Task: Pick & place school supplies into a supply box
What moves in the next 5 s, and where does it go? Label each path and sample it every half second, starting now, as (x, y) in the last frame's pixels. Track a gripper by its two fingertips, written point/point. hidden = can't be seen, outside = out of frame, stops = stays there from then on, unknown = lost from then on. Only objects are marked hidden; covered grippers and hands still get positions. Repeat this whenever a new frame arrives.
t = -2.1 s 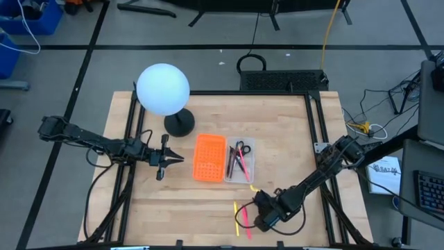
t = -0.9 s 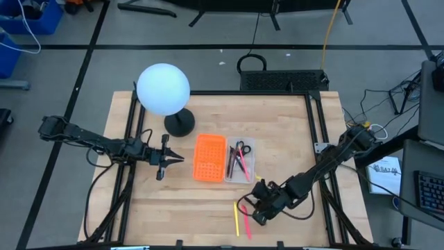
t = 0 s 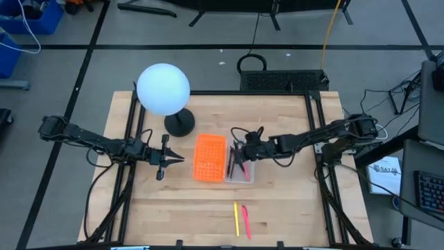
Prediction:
robot's left gripper: (184, 159)/(184, 161) (185, 159)/(184, 161) (184, 159)/(184, 161) (184, 159)/(184, 161) (184, 158)/(184, 160) (184, 157)/(184, 159) (184, 157)/(184, 159) (185, 158)/(185, 160) (185, 149)/(185, 151) (176, 152)/(176, 154) (170, 152)/(170, 152)
robot's right gripper: (235, 153)/(236, 153) (239, 156)/(240, 156) (239, 157)/(240, 157) (237, 158)/(241, 157) (251, 142)/(253, 139) (259, 145)/(259, 145) (264, 146)/(264, 146) (273, 141)/(273, 141) (277, 142)/(277, 142) stops

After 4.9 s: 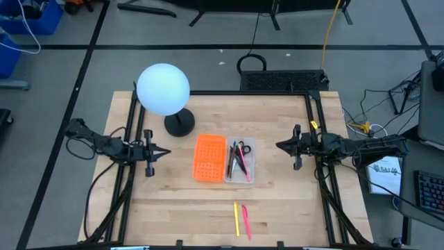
robot's left gripper: (170, 151)/(171, 152) (173, 152)/(173, 153) (203, 170)/(203, 170) (229, 199)/(226, 204) (238, 215)/(229, 221) (240, 216)/(231, 220) (242, 211)/(232, 214) (239, 209)/(229, 213) (238, 216)/(228, 219) (241, 229)/(231, 232) (244, 228)/(238, 230)

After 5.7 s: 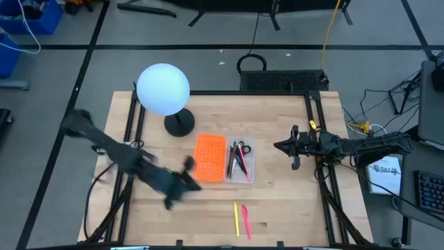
robot's left gripper: (205, 190)/(205, 190) (170, 167)/(170, 167) (163, 166)/(163, 166) (162, 167)/(162, 167) (165, 152)/(165, 154) stops
robot's right gripper: (274, 145)/(274, 145) (274, 148)/(274, 148) (277, 144)/(277, 144) (272, 141)/(272, 141) (251, 185)/(251, 185) (253, 226)/(253, 226) (247, 223)/(253, 220) (246, 231)/(253, 228) (248, 228)/(255, 225) (261, 225)/(265, 222) (258, 221)/(258, 220)

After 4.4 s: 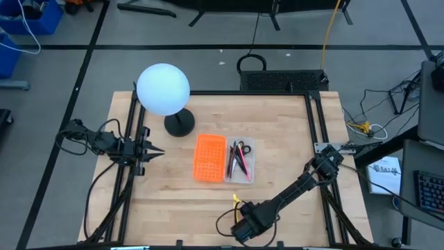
pink pen: hidden (244, 221) (247, 207) (238, 173) (230, 154) (233, 158) stops
robot's left gripper: (165, 151)/(164, 154) (165, 153)/(164, 155) (165, 154)/(165, 156) (165, 153)/(165, 156) (166, 154)/(165, 156) (166, 154)/(165, 156) (166, 154)/(165, 157) (166, 154)/(165, 157) (165, 153)/(165, 155) (166, 153)/(165, 156) (167, 141)/(167, 143)
robot's right gripper: (261, 226)/(266, 222) (259, 221)/(260, 220) (257, 223)/(257, 222) (238, 178)/(239, 178) (226, 164)/(227, 164) (231, 166)/(232, 166) (230, 166)/(233, 166) (228, 160)/(231, 159) (253, 141)/(255, 137) (258, 153)/(258, 153) (271, 158)/(271, 158)

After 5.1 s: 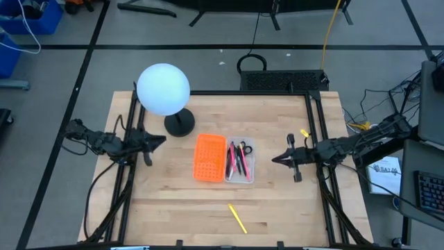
robot's left gripper: (166, 138)/(167, 140) (174, 142)/(175, 143) (203, 167)/(203, 168) (233, 194)/(233, 195) (242, 223)/(240, 227) (248, 217)/(243, 226) (248, 220)/(242, 229) (244, 219)/(239, 225) (240, 222)/(239, 223) (230, 209)/(229, 209) (233, 187)/(233, 187)
robot's right gripper: (272, 158)/(272, 158) (273, 164)/(273, 164) (280, 165)/(280, 165) (284, 170)/(284, 170) (284, 170)/(284, 170) (283, 170)/(283, 170) stops

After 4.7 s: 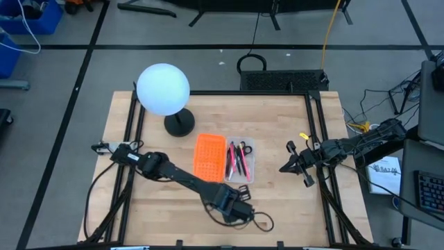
robot's left gripper: (229, 198)/(229, 198) (231, 192)/(231, 192) (213, 193)/(213, 193) (192, 170)/(192, 170) (180, 163)/(180, 163) (180, 155)/(180, 156) (181, 152)/(181, 153) stops
robot's right gripper: (280, 169)/(280, 169) (279, 166)/(279, 166) (278, 167)/(278, 167) (278, 167)/(278, 167) (275, 164)/(275, 164) (270, 156)/(270, 156) (246, 182)/(246, 182) (235, 204)/(235, 197) (237, 206)/(237, 198) (239, 202)/(240, 195) (238, 202)/(238, 201)

